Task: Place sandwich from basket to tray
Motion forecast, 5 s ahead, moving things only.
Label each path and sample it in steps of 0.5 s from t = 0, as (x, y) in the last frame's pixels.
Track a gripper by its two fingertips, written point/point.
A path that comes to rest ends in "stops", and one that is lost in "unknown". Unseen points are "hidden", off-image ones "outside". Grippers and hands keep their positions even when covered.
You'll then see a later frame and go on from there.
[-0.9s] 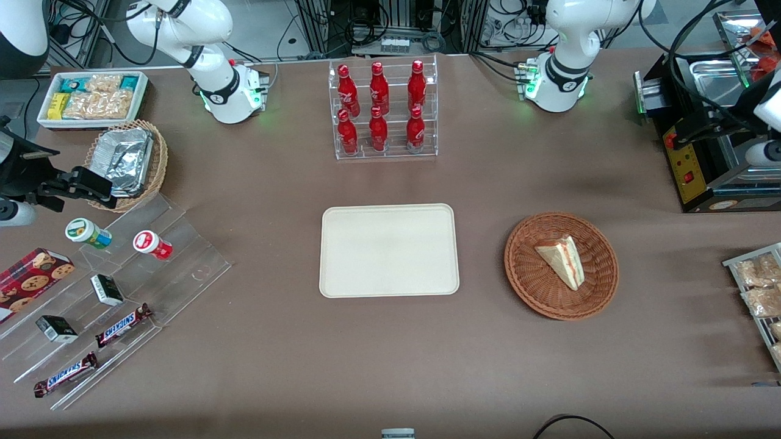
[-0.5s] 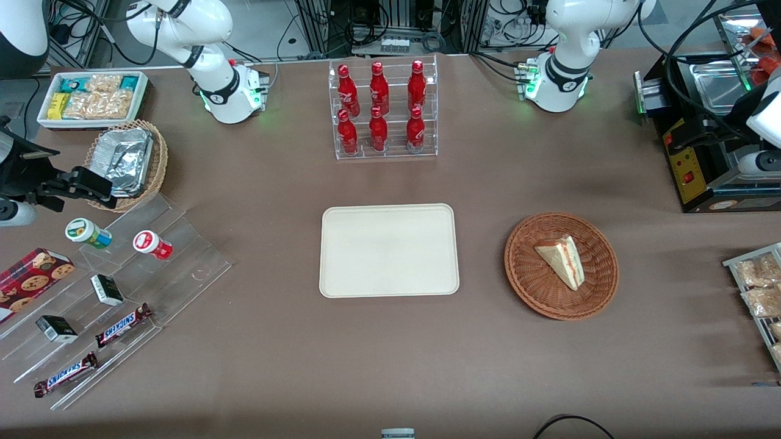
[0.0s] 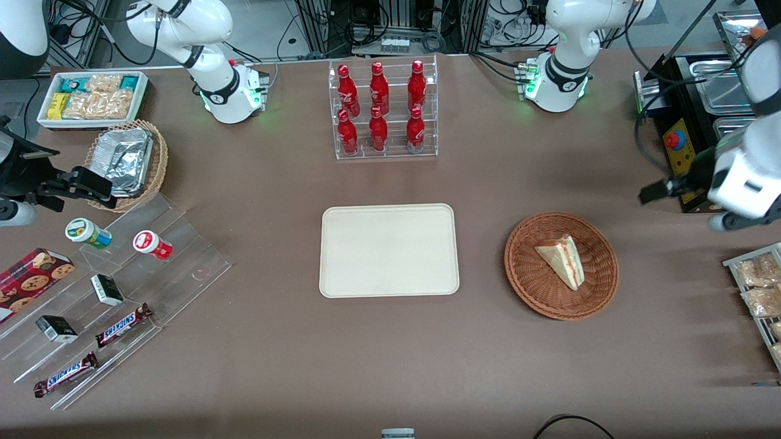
triangular sandwich: (563, 261) (563, 261) (563, 261) (563, 261) (563, 261) (566, 246) (523, 232) (439, 232) (400, 241) (396, 244) (393, 247)
gripper: (644, 197)/(687, 186) (590, 238)/(618, 215) (561, 247)/(583, 223) (553, 254)/(575, 232) (561, 257)/(573, 244) (567, 238)/(571, 234) (530, 212)/(535, 209) (434, 211)/(439, 210) (399, 227)/(404, 226) (388, 235)/(392, 234) (383, 238)/(400, 235)

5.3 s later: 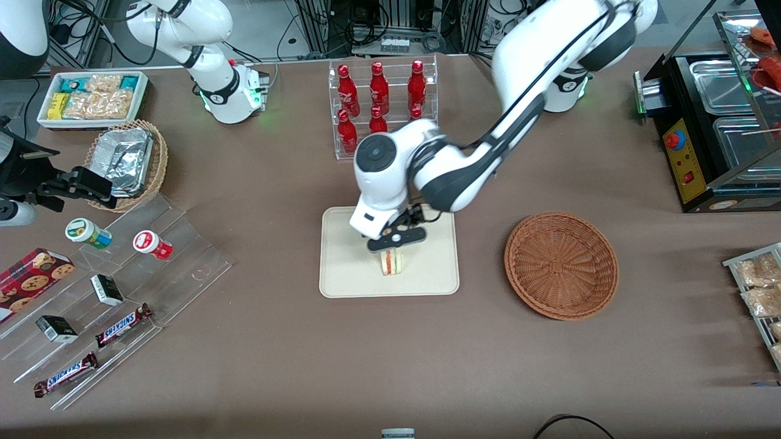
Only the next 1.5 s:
gripper: (380, 237)/(412, 229) (474, 207)/(516, 190) (587, 170)/(636, 157) (663, 152)/(715, 144)

